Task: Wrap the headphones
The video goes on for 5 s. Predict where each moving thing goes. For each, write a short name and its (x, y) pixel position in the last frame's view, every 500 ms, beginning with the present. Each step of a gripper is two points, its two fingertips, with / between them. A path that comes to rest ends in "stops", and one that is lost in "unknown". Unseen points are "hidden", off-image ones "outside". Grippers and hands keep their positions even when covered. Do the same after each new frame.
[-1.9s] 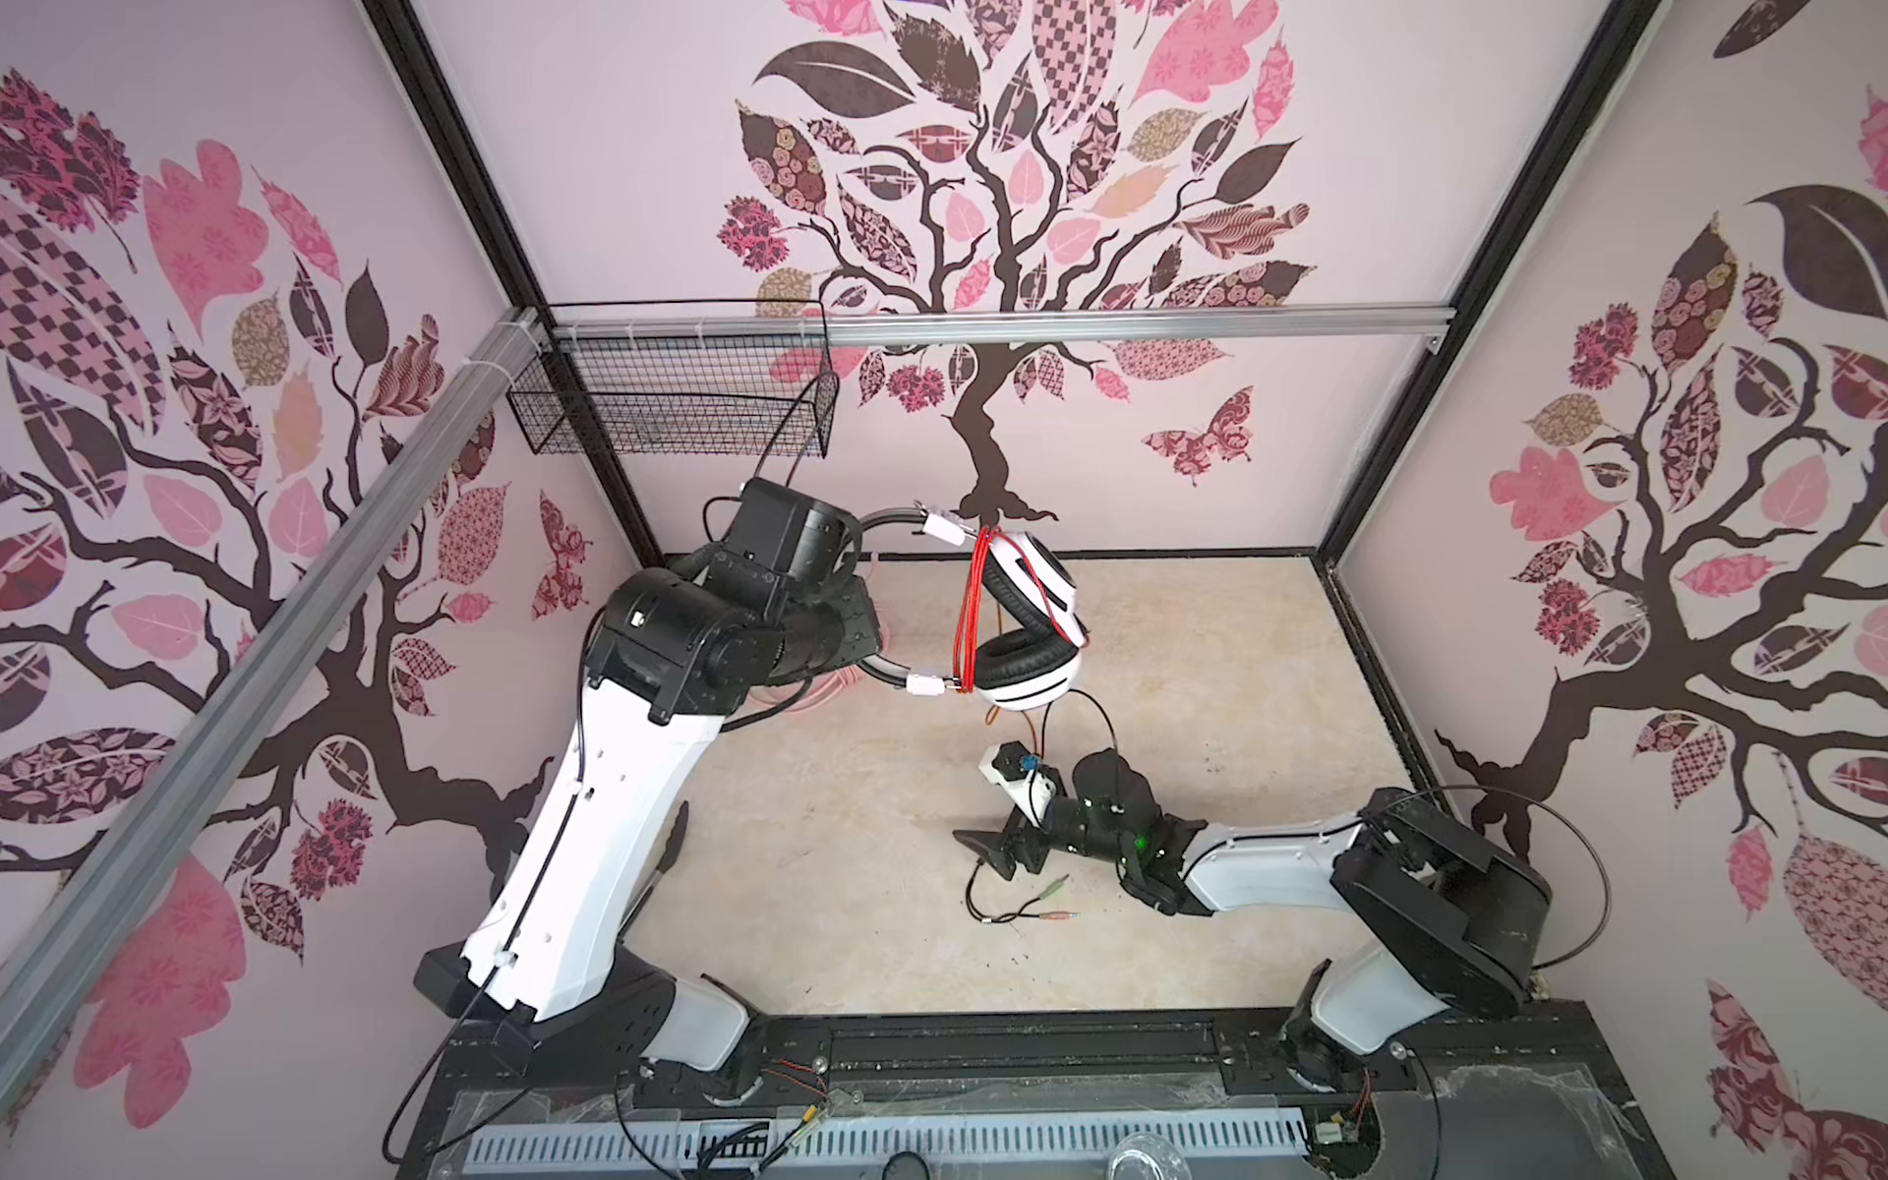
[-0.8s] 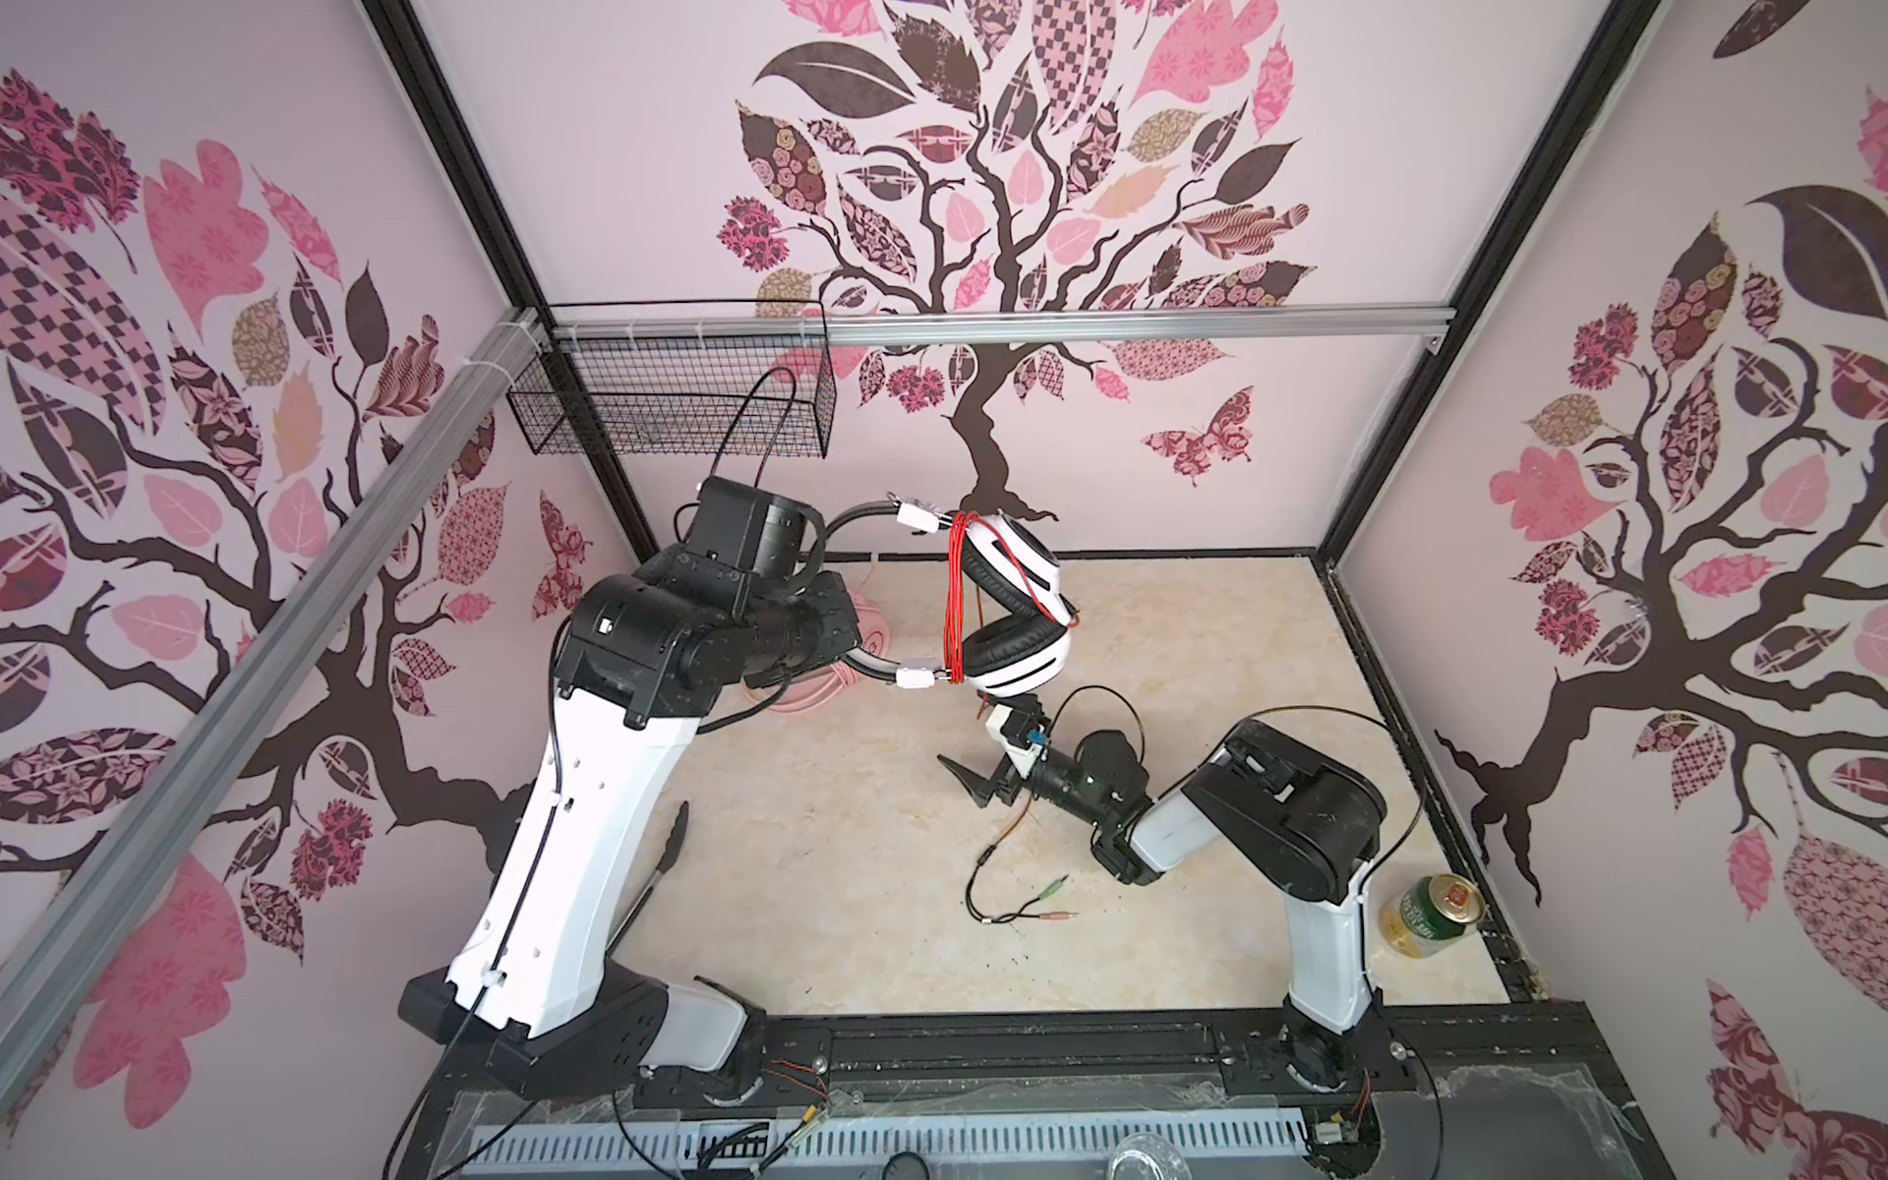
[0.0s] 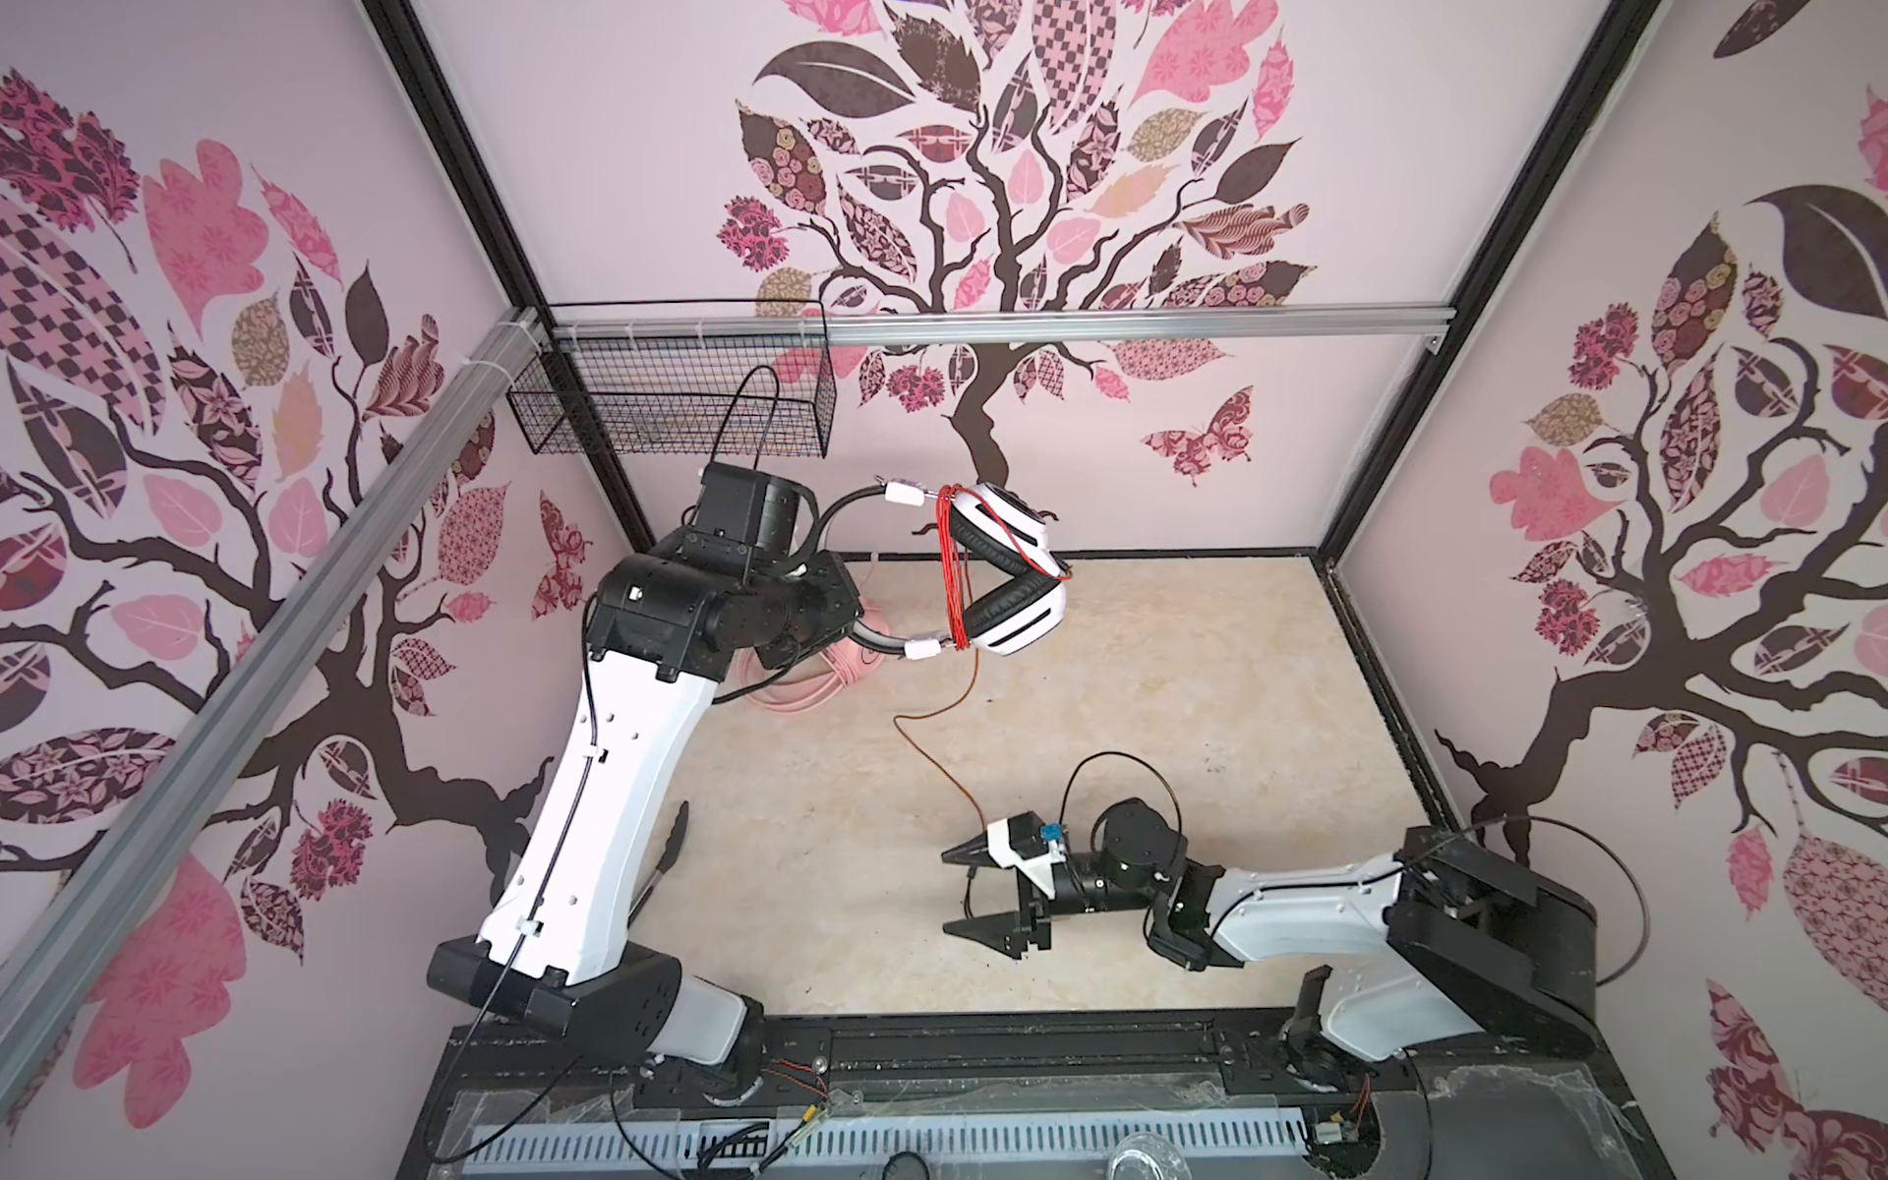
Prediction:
white and black headphones with red cable: (953, 569) (950, 569) (950, 561) (950, 550) (909, 490) (851, 498) (831, 533) (869, 603) (921, 704) (963, 742) (975, 753)
robot's left gripper: (849, 611)/(852, 610) (847, 611)/(849, 609) (844, 612)/(847, 611) (846, 611)/(849, 610) (818, 547)/(820, 545) (735, 532)/(737, 530) (714, 522)/(717, 522) (721, 564)/(724, 563) (807, 685)/(810, 685) (863, 720)/(866, 720) (866, 734)/(869, 734)
robot's right gripper: (945, 924)/(944, 858) (965, 809)/(999, 791) (953, 843)/(979, 842) (958, 849)/(960, 849) (959, 930)/(961, 927) (1016, 929)/(1018, 925) (1112, 786)/(1115, 783) (1263, 601)/(1268, 599) (1192, 484)/(1196, 483) (1199, 525)/(1202, 526) (1223, 403)/(1225, 403)

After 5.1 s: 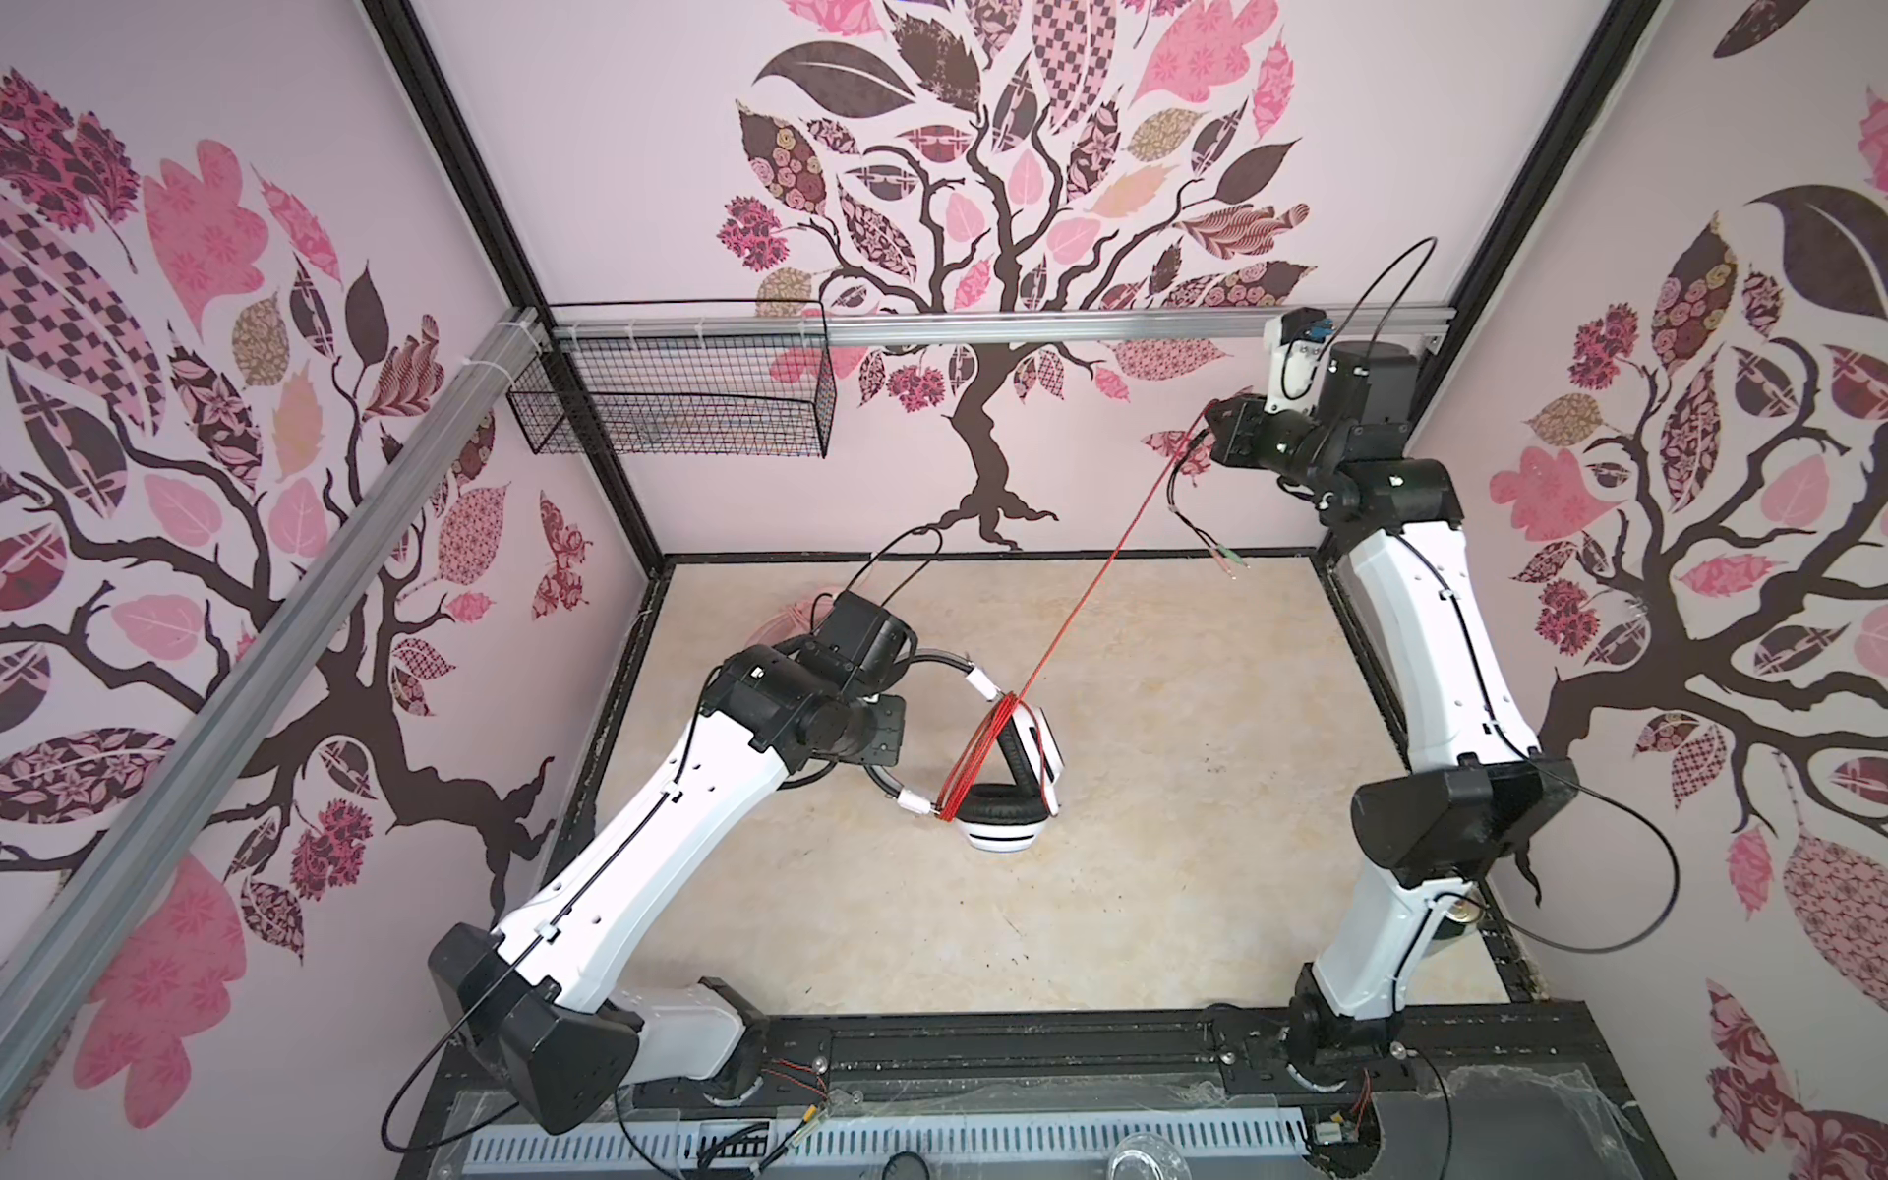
white and black headphones with red cable: (976, 755) (1006, 631) (947, 501) (939, 517) (984, 638) (998, 735) (990, 720) (1005, 674) (1015, 664) (1023, 661) (1033, 650)
robot's left gripper: (869, 733)/(872, 734) (893, 634)/(896, 634) (830, 543)/(832, 541) (806, 538)/(809, 537) (868, 606)/(871, 606) (908, 691)/(911, 691) (876, 691)/(879, 691) (889, 646)/(892, 646) (897, 655)/(901, 655) (902, 649)/(904, 649) (908, 639)/(911, 638)
robot's right gripper: (1211, 409)/(1214, 409) (1133, 613)/(1135, 613) (1031, 709)/(1033, 708) (998, 772)/(1000, 770) (1091, 664)/(1094, 662) (1082, 648)/(1085, 646) (1085, 674)/(1100, 664) (1069, 727)/(1086, 710) (1051, 761)/(1072, 716) (1006, 753)/(1018, 714) (1015, 753)/(1016, 749)

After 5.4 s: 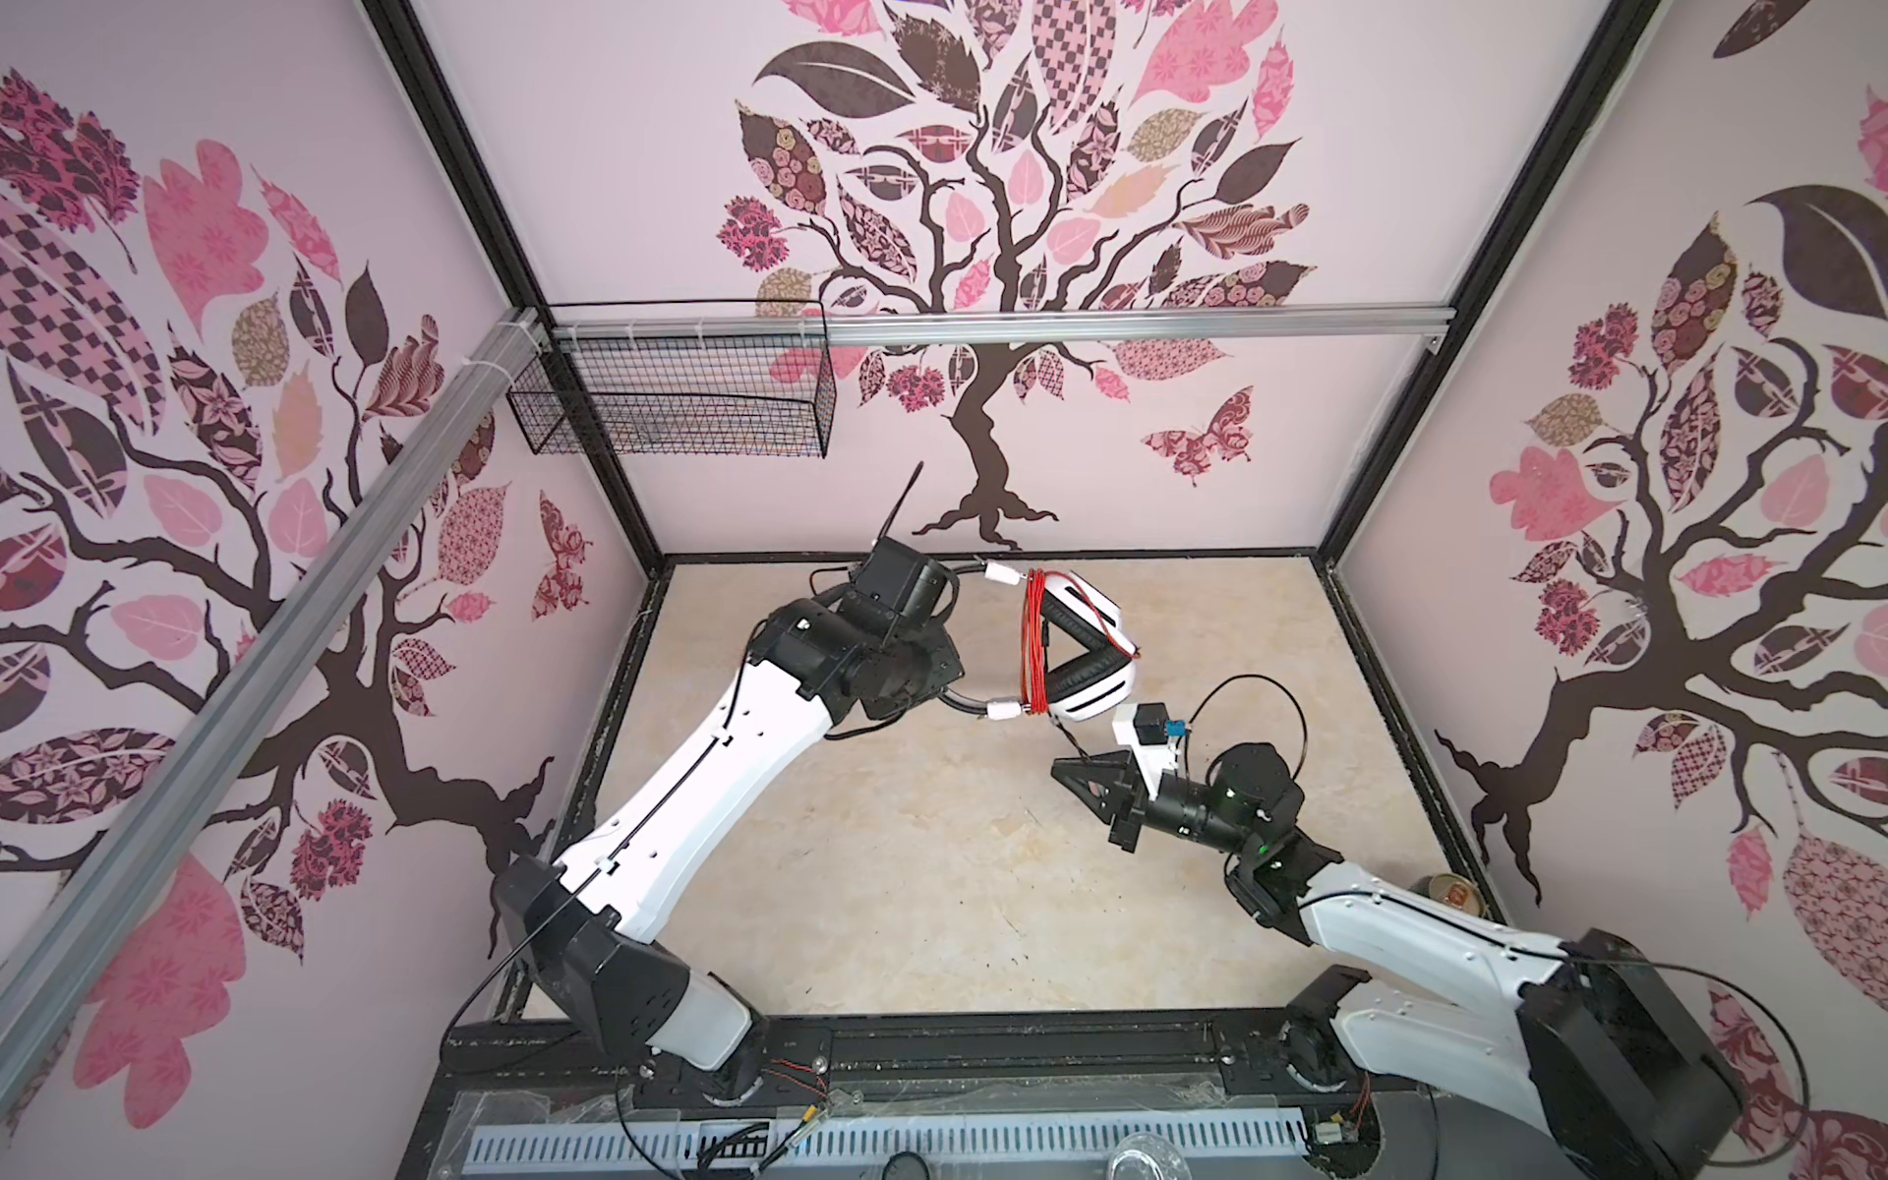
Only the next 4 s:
white and black headphones with red cable: (1041, 640) (1050, 711) (1047, 732) stops
robot's left gripper: (936, 674)/(938, 673) (957, 724)/(959, 724) (960, 753)/(962, 752) (936, 751)/(986, 734) (928, 670)/(995, 650) (833, 664)/(905, 651) (781, 703)/(858, 695) (689, 739)/(762, 717) (711, 710)/(780, 696)
robot's right gripper: (1052, 771)/(1053, 767) (1065, 798)/(1068, 796) (1070, 791)/(1079, 786) (1066, 780)/(1081, 773) (1185, 678)/(1246, 687) (1216, 725)/(1292, 731) (1204, 712)/(1278, 717) stops

